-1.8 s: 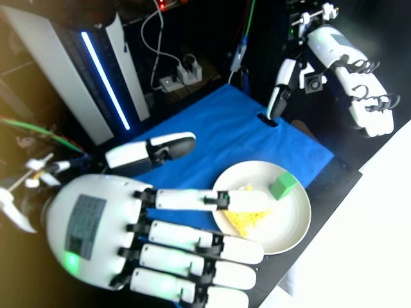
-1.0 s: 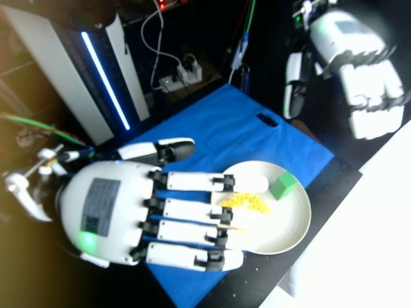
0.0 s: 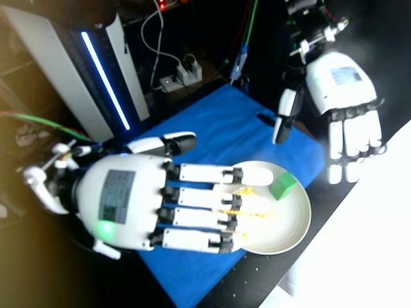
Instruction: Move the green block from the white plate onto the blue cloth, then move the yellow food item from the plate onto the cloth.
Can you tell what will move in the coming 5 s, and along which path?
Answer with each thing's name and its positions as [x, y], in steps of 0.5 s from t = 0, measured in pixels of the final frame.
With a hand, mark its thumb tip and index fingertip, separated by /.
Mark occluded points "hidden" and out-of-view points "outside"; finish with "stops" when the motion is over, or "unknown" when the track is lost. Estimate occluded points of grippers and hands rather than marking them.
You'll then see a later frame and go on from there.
green block: [283, 185] [283, 185] [283, 185] [283, 185] [283, 185] [281, 185] [277, 184] [277, 181] [282, 153] [272, 129] [244, 118]
yellow food item: [245, 212] [245, 212] [245, 212] [245, 212] [245, 212] [244, 212] [244, 221] [248, 227] stops
left robot hand: [194, 139]/[271, 176] [196, 137]/[273, 173] [198, 134]/[274, 170] [201, 132]/[276, 166] [202, 130]/[277, 164] [203, 130]/[277, 163] [204, 130]/[278, 162] [205, 128]/[279, 157] [206, 132]/[279, 158] [207, 135]/[277, 161] [207, 137]/[274, 166]
right robot hand: [277, 142]/[334, 182] [269, 150]/[321, 191] [260, 159]/[307, 200] [257, 164]/[298, 207] [263, 166]/[296, 206] [266, 169]/[289, 203] [270, 171]/[282, 197] [270, 170]/[281, 196] [274, 142]/[285, 166] [266, 118]/[274, 140] [243, 107]/[242, 125]

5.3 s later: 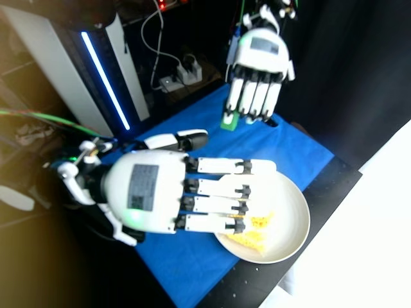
green block: [231, 117] [225, 124] [223, 129] stops
left robot hand: [206, 136]/[274, 167] [206, 134]/[275, 169] [206, 134]/[275, 171] [206, 134]/[274, 170] [205, 134]/[274, 167] [216, 138]/[302, 174] [236, 169]/[322, 209] [237, 184]/[313, 229] [237, 190]/[307, 235] [234, 188]/[301, 227] [234, 196]/[287, 224]
right robot hand: [230, 107]/[227, 122] [226, 114]/[223, 130] [223, 118]/[221, 139] [217, 120]/[219, 146] [205, 105]/[227, 144] [218, 90]/[258, 121] [240, 103]/[301, 132] [238, 103]/[299, 129] [236, 102]/[300, 126] [235, 100]/[302, 123] [232, 97]/[301, 123]

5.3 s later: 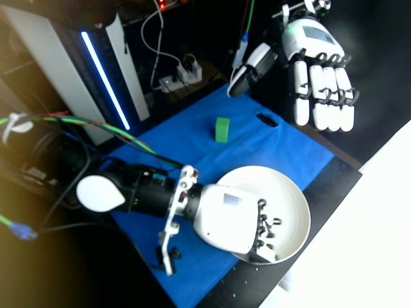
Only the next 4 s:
yellow food item: hidden hidden [236, 205] [211, 174] [176, 148] [174, 152] [182, 157] stops
left robot hand: [234, 200]/[278, 222] [234, 202]/[268, 220] [228, 183]/[265, 196] [205, 155]/[236, 162] [177, 130]/[202, 132] [174, 135]/[197, 135] [172, 133]/[212, 119] [173, 122]/[219, 108] [132, 99]/[193, 76]
right robot hand: [231, 95]/[301, 123] [231, 95]/[301, 125] [236, 102]/[304, 132] [240, 104]/[305, 135] [241, 104]/[306, 135] [241, 104]/[303, 135] [239, 104]/[301, 136] [233, 94]/[297, 126] [236, 64]/[319, 63]

